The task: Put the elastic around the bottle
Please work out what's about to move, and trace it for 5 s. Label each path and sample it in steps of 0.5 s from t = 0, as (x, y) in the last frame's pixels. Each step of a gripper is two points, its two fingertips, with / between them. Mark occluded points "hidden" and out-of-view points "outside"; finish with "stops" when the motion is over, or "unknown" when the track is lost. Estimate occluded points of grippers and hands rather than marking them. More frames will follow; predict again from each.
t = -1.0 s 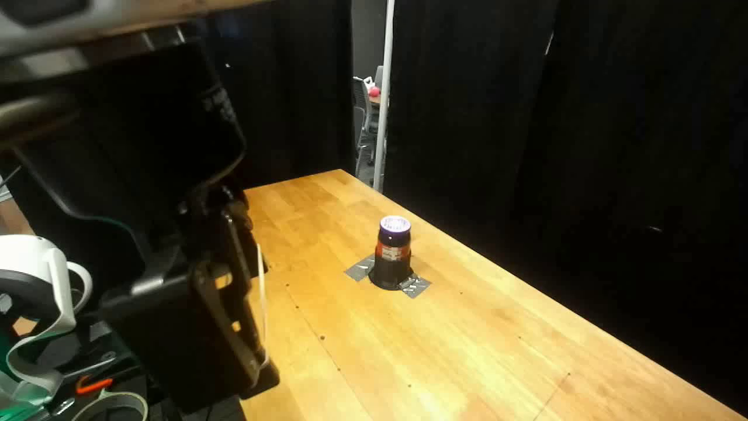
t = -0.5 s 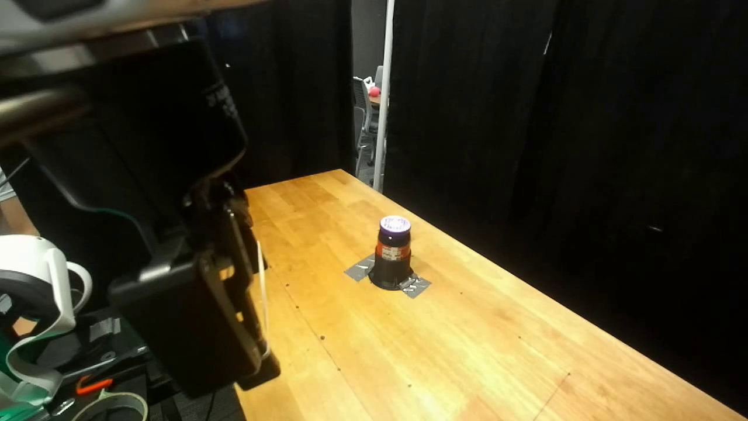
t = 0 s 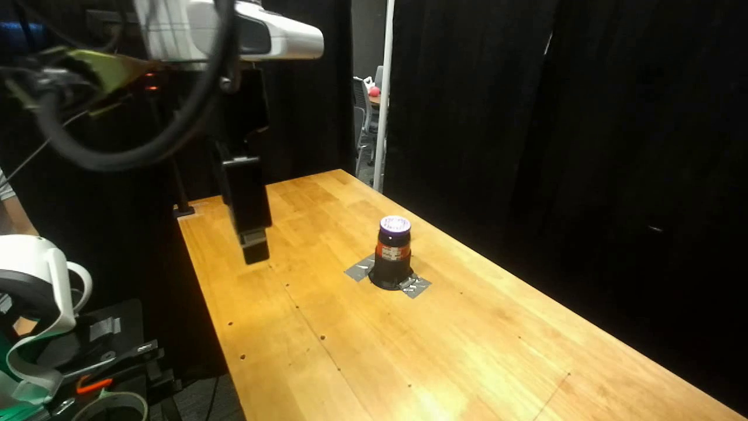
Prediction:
thin pale elastic band: (243, 222) (301, 202) (352, 200) (382, 210) (407, 216) (404, 229) (398, 234) (390, 236) (386, 244) stops
gripper: (260, 260)/(244, 223) (314, 220)/(291, 200) (370, 212)/(343, 198) (397, 222)/(369, 208) (422, 227)/(393, 213) (420, 241)/(391, 226) (416, 248)/(388, 231) (405, 254)/(377, 233) (399, 265)/(370, 241) (387, 268)/(374, 257) (381, 252)/(380, 252)

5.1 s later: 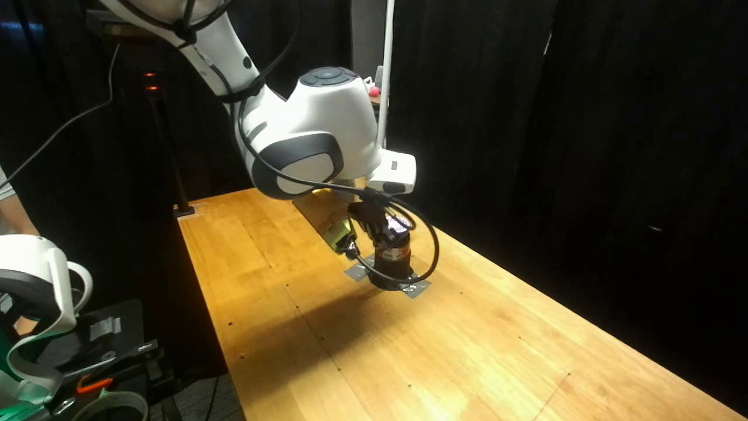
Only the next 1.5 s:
gripper: (380, 249)/(380, 249) (374, 226)/(374, 226) (377, 238)/(376, 238) (377, 231)/(376, 230)

